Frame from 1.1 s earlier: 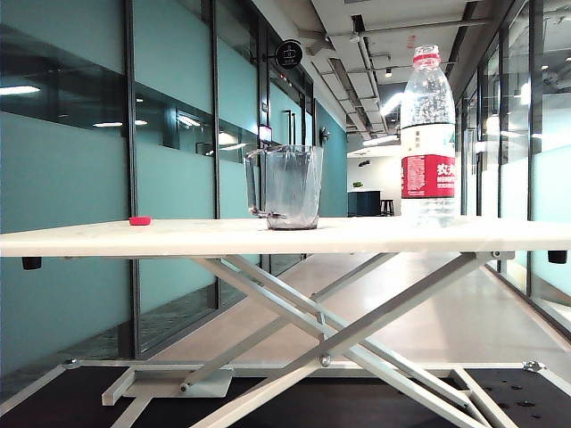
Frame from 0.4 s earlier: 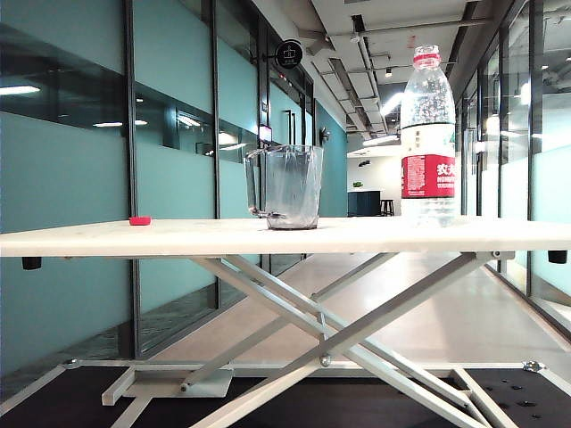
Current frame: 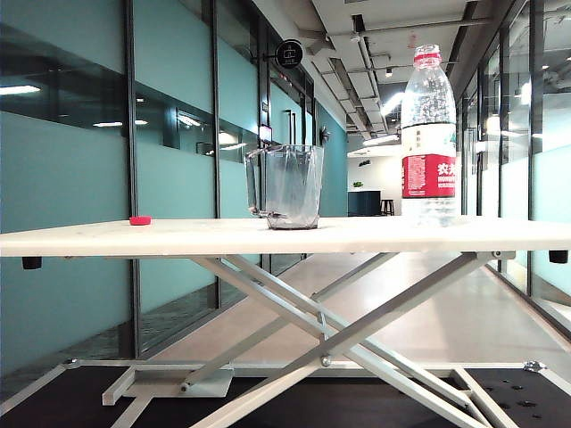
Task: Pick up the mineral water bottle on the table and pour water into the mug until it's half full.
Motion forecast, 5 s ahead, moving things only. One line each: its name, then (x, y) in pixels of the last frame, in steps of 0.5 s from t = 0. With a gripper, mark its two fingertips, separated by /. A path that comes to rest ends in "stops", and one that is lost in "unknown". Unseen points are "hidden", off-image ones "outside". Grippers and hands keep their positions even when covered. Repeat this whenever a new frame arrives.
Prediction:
clear water bottle with red label: (428, 139) (428, 139) (428, 139) (428, 139) (425, 140) (425, 140) (412, 142) (398, 153) (396, 160) (395, 134) (396, 126)
robot's right gripper: outside (565, 54)/outside (518, 78)/outside (424, 129)/(475, 132) (399, 173)/(444, 174) (392, 165)/(435, 166) (402, 163)/(410, 164) (398, 182)/(405, 175) (406, 180)/(409, 169) (402, 150)/(405, 138) (404, 141)/(404, 128)

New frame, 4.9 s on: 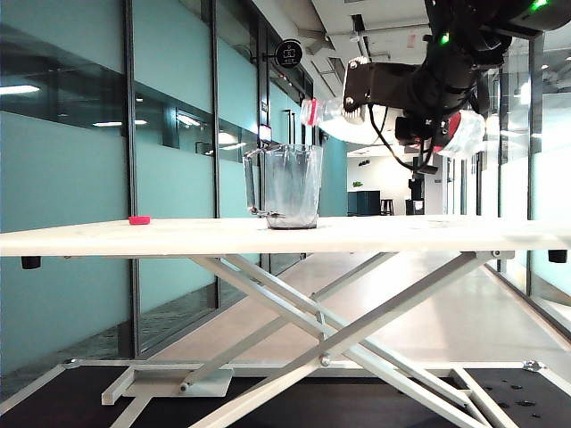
clear water bottle with red label: (396, 125) (398, 127) (399, 124) (399, 122) (397, 120) (406, 109) (397, 134) (394, 137) stops
robot's right gripper: (403, 140)/(404, 128) (409, 141)/(407, 128) (415, 138)/(413, 125) (414, 134)/(412, 121) (410, 134)/(410, 121) (396, 132)/(402, 130) (379, 160)/(387, 160) (359, 157)/(398, 160) (399, 119)/(439, 128) (480, 65)/(481, 65) outside

